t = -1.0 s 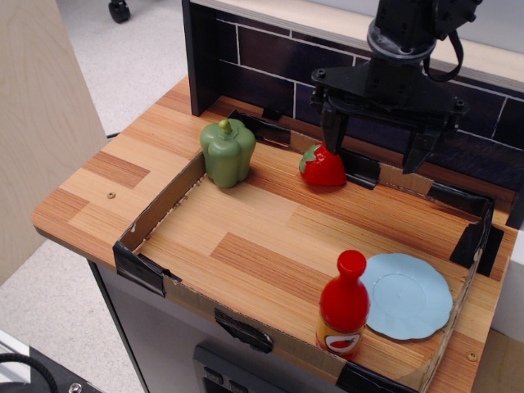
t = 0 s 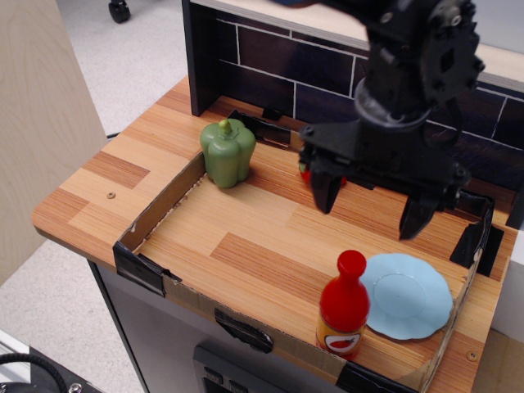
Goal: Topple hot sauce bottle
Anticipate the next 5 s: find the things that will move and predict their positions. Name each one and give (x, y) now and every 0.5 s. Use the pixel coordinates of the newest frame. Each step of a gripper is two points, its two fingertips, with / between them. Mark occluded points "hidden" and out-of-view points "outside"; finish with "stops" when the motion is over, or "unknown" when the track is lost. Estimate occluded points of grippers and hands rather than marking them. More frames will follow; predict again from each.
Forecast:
red hot sauce bottle: (344, 309) (344, 309) (344, 309) (341, 307) (339, 305) (309, 244) (345, 177) (350, 184) (334, 205) (310, 207) (295, 223)
black robot gripper: (325, 213)/(406, 239) (328, 246)/(420, 283) (321, 261)/(411, 300) (322, 270)/(388, 297) (323, 278)/(364, 294) (293, 212)/(327, 228) (318, 158)/(347, 170) (314, 174)/(338, 189) (289, 195)/(310, 211) (247, 218)/(266, 234) (221, 251)/(238, 267)

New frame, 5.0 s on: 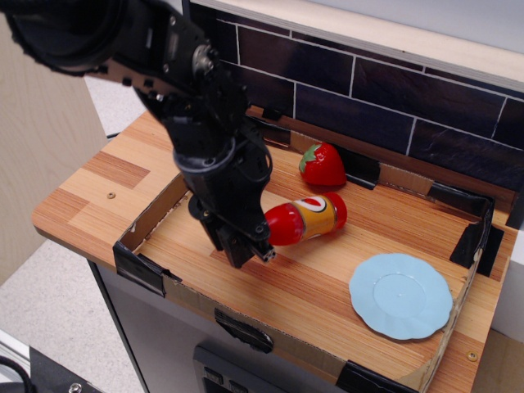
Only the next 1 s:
red hot sauce bottle: (295, 223) (284, 237) (286, 241)
black robot gripper: (221, 251)/(238, 267) (211, 266)/(239, 296) (202, 258)/(249, 306)

